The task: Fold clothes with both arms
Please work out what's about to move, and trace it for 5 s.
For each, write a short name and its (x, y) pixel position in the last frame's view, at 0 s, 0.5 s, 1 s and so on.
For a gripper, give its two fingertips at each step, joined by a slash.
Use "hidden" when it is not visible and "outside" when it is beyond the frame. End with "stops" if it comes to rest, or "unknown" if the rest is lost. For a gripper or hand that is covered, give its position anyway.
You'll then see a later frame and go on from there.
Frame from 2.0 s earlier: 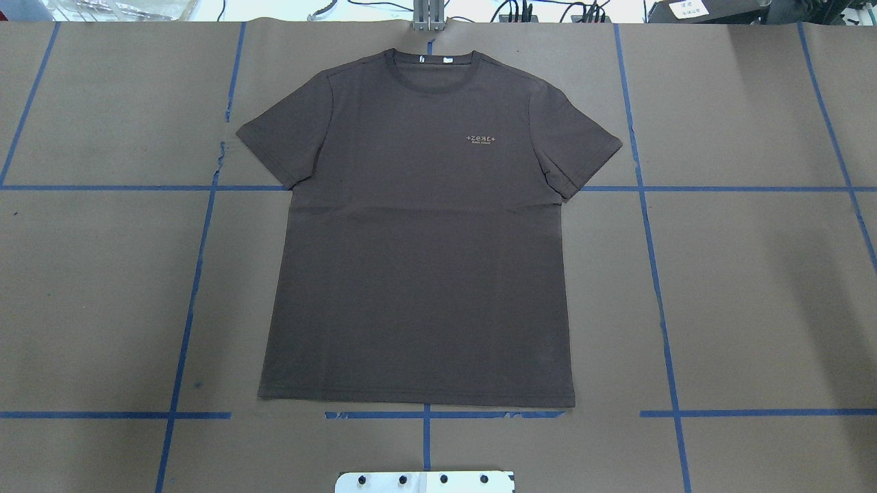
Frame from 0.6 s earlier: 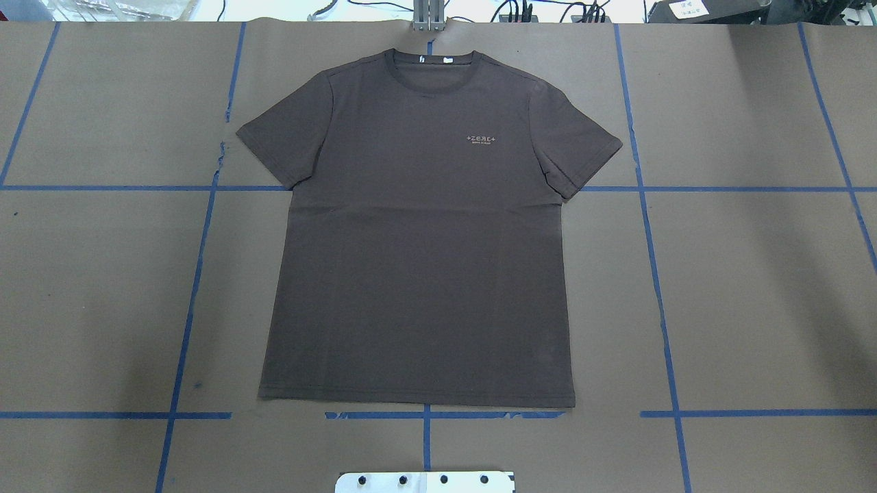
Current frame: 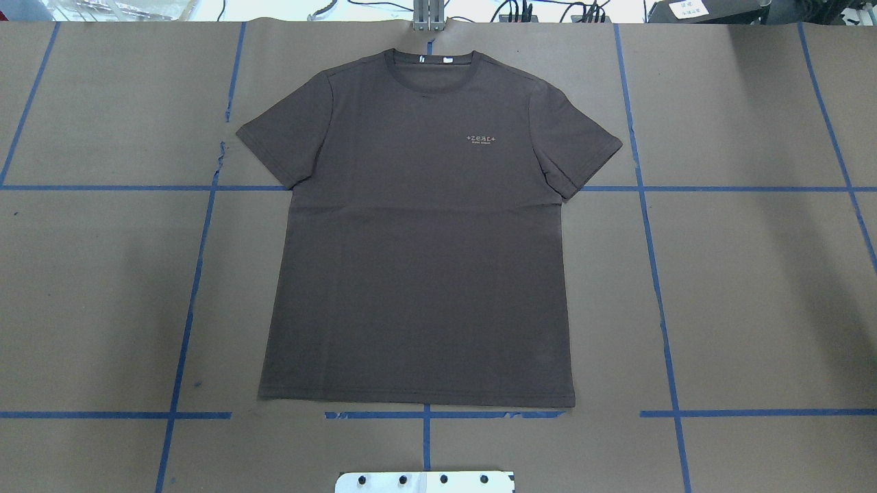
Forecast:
robot's right gripper: outside (783, 48)/(832, 54) (655, 70)/(698, 79) (607, 108)/(642, 114) (597, 127)/(627, 132) (593, 138)/(622, 142) (598, 138)/(611, 140) (583, 122)/(583, 122) (531, 118)/(532, 118) (496, 118)/(498, 118) (483, 108)/(517, 111)

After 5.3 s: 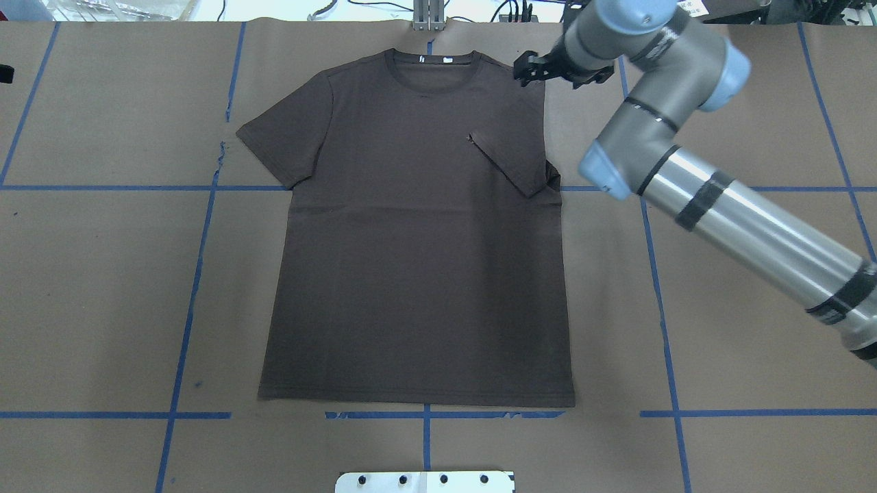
robot's left gripper: outside/(14, 76) (66, 71)/(107, 90) (151, 104)/(192, 101) (212, 123)/(244, 120) (222, 126)/(253, 126) (234, 129)/(262, 129) (234, 131)/(262, 132) (244, 132)/(260, 132) (265, 124)/(266, 124) (317, 118)/(319, 118) (343, 125)/(345, 125)
robot's right gripper: (522, 83)/(569, 85) (657, 58)/(703, 59) (726, 75)/(771, 71) (738, 88)/(783, 83) stops

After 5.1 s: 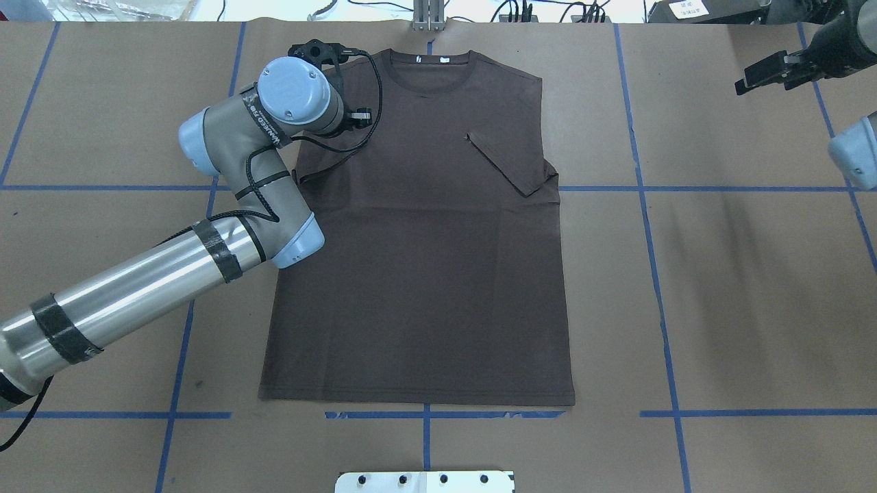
robot's left gripper: (340, 125)/(349, 125) (317, 129)/(363, 130) (292, 197)/(340, 201) (263, 309)/(312, 309) (251, 369)/(291, 368) (254, 382)/(285, 380) (260, 388)/(284, 386) (266, 391)/(283, 389) (280, 389)/(281, 389) (293, 387)/(294, 387) (295, 387)/(296, 387)
robot's right gripper: (737, 89)/(783, 84) (677, 101)/(724, 103) (570, 214)/(623, 224) (531, 314)/(586, 325) (532, 335)/(588, 344) (534, 336)/(589, 345) (535, 337)/(590, 345) (536, 337)/(591, 346) (538, 341)/(593, 350) (538, 369)/(582, 376) (551, 378)/(579, 382)

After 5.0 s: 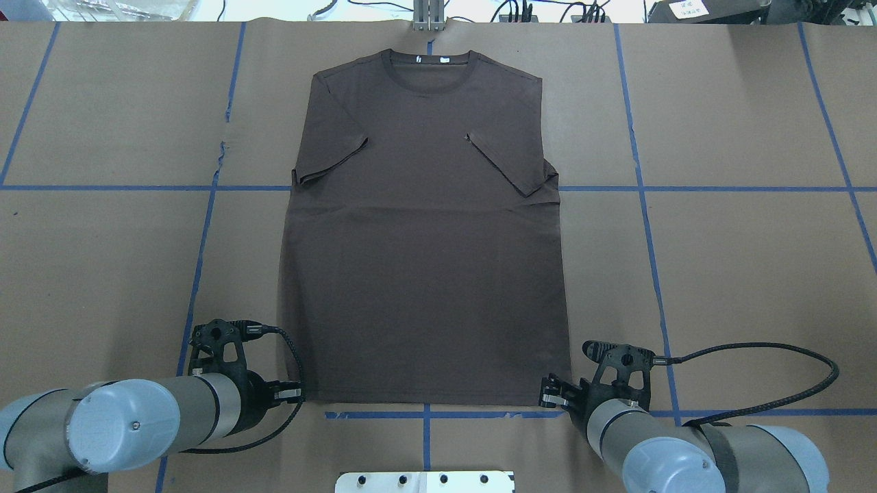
dark brown T-shirt: (426, 237) (426, 237) (426, 237) (426, 237) (426, 237) (430, 255) (433, 294) (428, 244) (426, 226) (424, 212) (422, 204)
robot's left gripper: (295, 387)/(296, 387) (296, 387)/(296, 387) (295, 387)/(296, 387) (295, 388)/(296, 388) (297, 387)/(297, 387) (306, 397)/(306, 397) (285, 400)/(286, 400) (268, 296)/(269, 296) (264, 204)/(265, 204) (267, 155)/(267, 155) (285, 140)/(286, 140)
robot's right gripper: (551, 378)/(579, 382) (552, 381)/(577, 384) (554, 387)/(579, 391) (559, 389)/(579, 392) (564, 390)/(565, 390) (570, 394)/(572, 394) (603, 408)/(605, 408) (604, 313)/(605, 313) (605, 209)/(606, 209) (576, 159)/(578, 159) (547, 129)/(548, 130)

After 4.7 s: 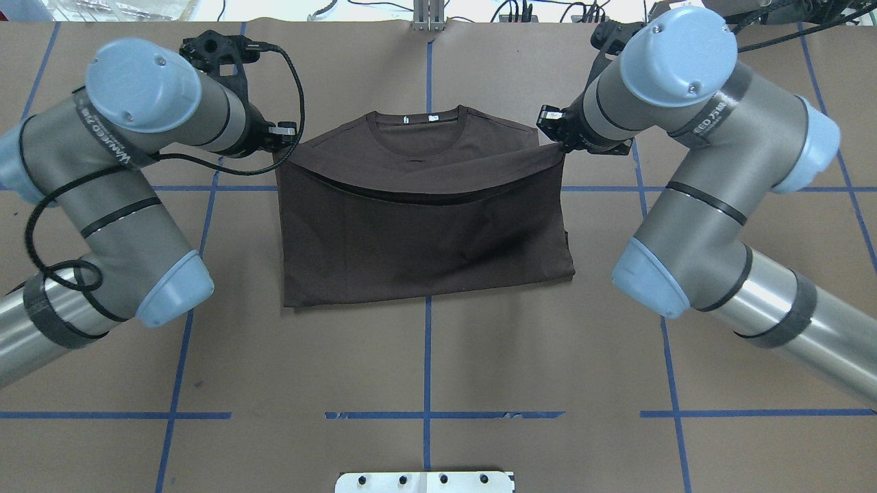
dark brown T-shirt: (423, 207) (420, 203) (418, 200) (418, 200) (418, 200) (418, 200) (418, 200) (418, 200) (418, 200) (408, 193) (372, 180)
robot's left gripper: (274, 146)/(275, 146) (285, 140)/(286, 140) (284, 143)/(285, 143) (269, 144)/(301, 146) (245, 214)/(292, 216) (276, 276)/(298, 273) (279, 281)/(287, 280) (278, 283)/(287, 282) (282, 281)/(283, 281) (261, 249)/(262, 249) (212, 153)/(212, 153)
robot's right gripper: (564, 146)/(565, 146) (540, 122)/(541, 123) (544, 121)/(545, 121) (528, 115)/(558, 124) (526, 115)/(573, 127) stops

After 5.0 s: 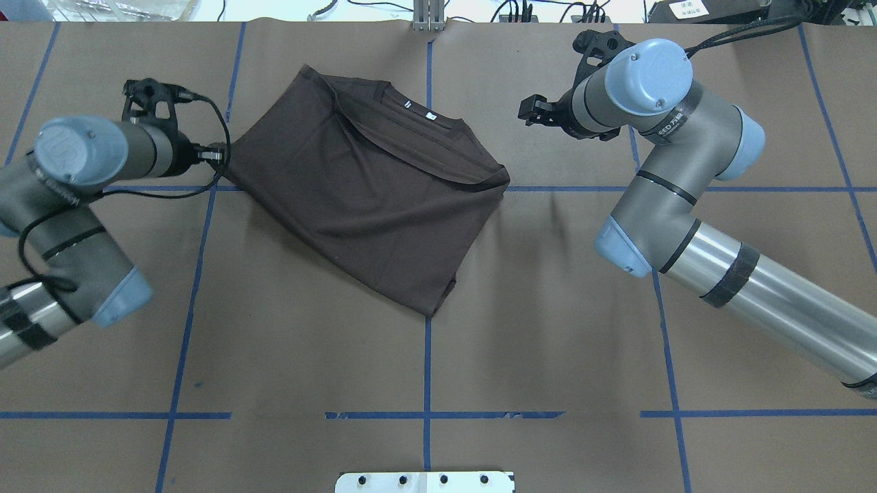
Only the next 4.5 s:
dark brown T-shirt: (373, 181) (354, 169) (347, 160) (339, 151) stops
robot's left gripper: (212, 155)/(212, 155) (220, 73)/(220, 73) (193, 67)/(214, 71) (181, 77)/(228, 86) stops
robot's right gripper: (530, 120)/(576, 133) (525, 125)/(572, 138) (497, 140)/(544, 153) (445, 122)/(486, 135) (433, 124)/(462, 133) (435, 135)/(462, 143) (438, 142)/(462, 149) (434, 144)/(457, 150) (435, 147)/(447, 151) (437, 145)/(437, 145)

